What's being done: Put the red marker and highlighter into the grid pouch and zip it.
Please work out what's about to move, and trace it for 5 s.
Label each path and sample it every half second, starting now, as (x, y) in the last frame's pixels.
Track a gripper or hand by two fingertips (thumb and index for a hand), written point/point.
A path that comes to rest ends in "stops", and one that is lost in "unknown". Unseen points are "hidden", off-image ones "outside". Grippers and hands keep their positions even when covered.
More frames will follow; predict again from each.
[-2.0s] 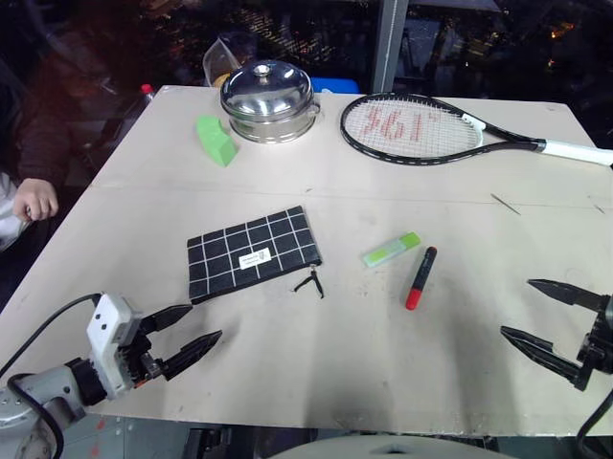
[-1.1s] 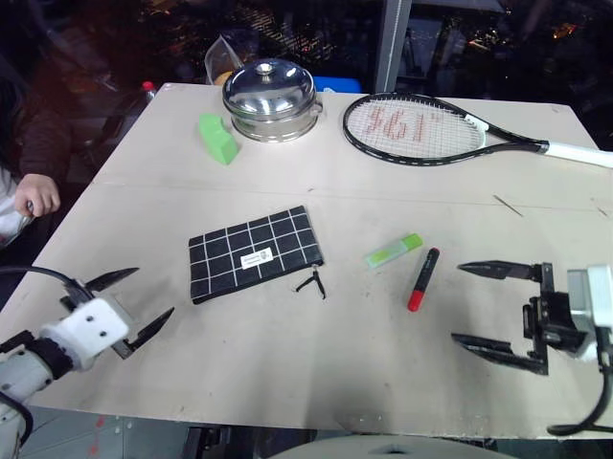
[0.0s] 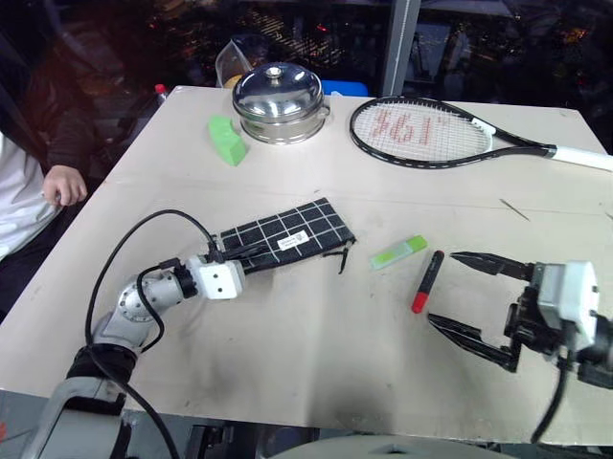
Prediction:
black grid pouch: (285, 236) (326, 230) (324, 232) (325, 230) (332, 230) (343, 228) (368, 215) (379, 209) (375, 207) (370, 208) (364, 213)
left gripper: (267, 247)/(269, 251) (298, 248)/(301, 252) (299, 250)/(302, 255) (299, 249)/(302, 254) (303, 246)/(306, 251) (313, 241)/(316, 246) (340, 226)/(343, 231) (350, 219)/(353, 224) (348, 220)/(351, 225) (342, 223)/(345, 228) (338, 228)/(341, 233)
right gripper: (450, 254)/(427, 316) (411, 234)/(378, 251) (377, 224)/(366, 232) (370, 229)/(364, 233) (356, 237)/(352, 241) (345, 238)/(342, 241) (336, 233)/(334, 237) (340, 240)/(338, 244) (354, 251)/(351, 254) (382, 221)/(371, 232) (370, 211)/(364, 220)
hand on the left: outside outside (2, 237)/(13, 249) (1, 239)/(11, 249) (2, 237)/(13, 249) (5, 235)/(15, 249) outside outside (9, 258)/(23, 266) stops
hand on the right: (55, 204)/(65, 203) (42, 212)/(54, 213) (41, 218)/(52, 218) (43, 219)/(54, 219) (44, 219)/(56, 218) (45, 218)/(57, 216) (40, 220)/(51, 218) (38, 220)/(50, 219) (42, 219)/(54, 218) stops

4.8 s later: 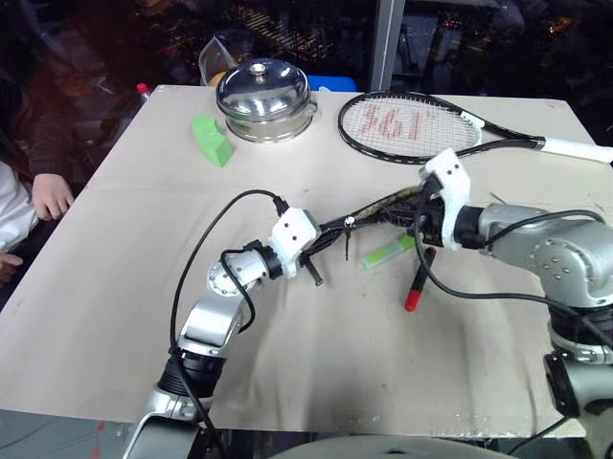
black grid pouch: (369, 212) (356, 215) (337, 215) (324, 217) (324, 220) (334, 221) (340, 221) (333, 222) (319, 224) (334, 224) (356, 221)
green highlighter: (392, 250) (392, 250) (392, 250) (388, 250) (382, 242) (376, 221) (374, 221) (351, 228) (342, 219) (356, 217) hidden
red and black marker: (421, 278) (421, 278) (421, 278) (421, 278) (421, 278) (421, 278) (421, 278) (421, 278) (418, 278) (415, 248) (396, 225)
left gripper: (340, 227)/(343, 231) (334, 230)/(337, 235) (306, 230)/(309, 235) (296, 235)/(299, 240) (299, 242)/(301, 246) (310, 240)/(313, 245) (313, 241)/(316, 245) (304, 243)/(306, 247) (298, 240)/(300, 245) (306, 232)/(309, 237) (325, 229)/(328, 233)
right gripper: (388, 206)/(380, 213) (343, 218)/(340, 229) (361, 186)/(352, 235) (372, 222)/(372, 259) (371, 235)/(375, 255) (361, 215)/(364, 229) (365, 204)/(368, 233) (396, 231)/(400, 269) (411, 265)/(415, 285) (409, 244)/(411, 255) (384, 219)/(385, 231)
hand on the left: (8, 254)/(22, 261) (6, 259)/(19, 267) (7, 258)/(21, 265) outside outside outside (16, 209)/(14, 218) (16, 213)/(21, 219) (16, 216)/(29, 217) (20, 210)/(36, 211) (20, 208)/(37, 210)
hand on the right: (45, 218)/(57, 217) (43, 221)/(55, 220) (45, 219)/(57, 218) (42, 222)/(52, 220) (37, 223)/(48, 221) (30, 222)/(42, 220) (22, 213)/(30, 216) (17, 212)/(24, 217) (18, 214)/(26, 218) (25, 207)/(35, 211) (25, 207)/(35, 210)

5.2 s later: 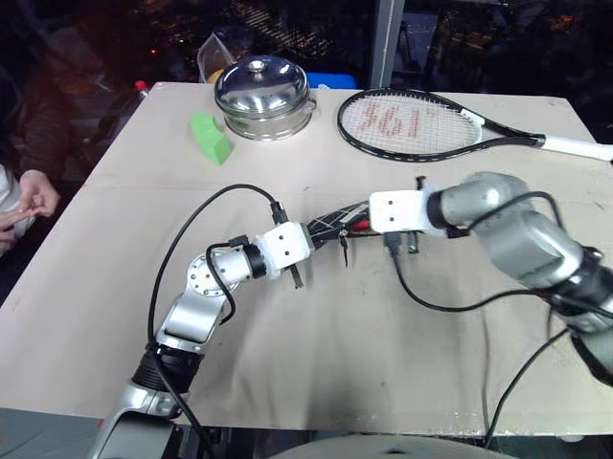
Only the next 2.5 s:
black grid pouch: (362, 219) (365, 213) (366, 214) (367, 212) (361, 220) (351, 232)
red and black marker: (383, 222) (374, 213) (372, 212) hidden hidden hidden
left gripper: (333, 229)/(336, 233) (332, 229)/(335, 234) (332, 227)/(335, 232) (331, 227)/(334, 232) (321, 233)/(330, 246) (305, 240)/(323, 265)
right gripper: (367, 215)/(369, 228) (396, 195)/(391, 225) (357, 229)/(343, 250) (349, 227)/(347, 232) (409, 225)/(401, 236) (448, 241)/(433, 262)

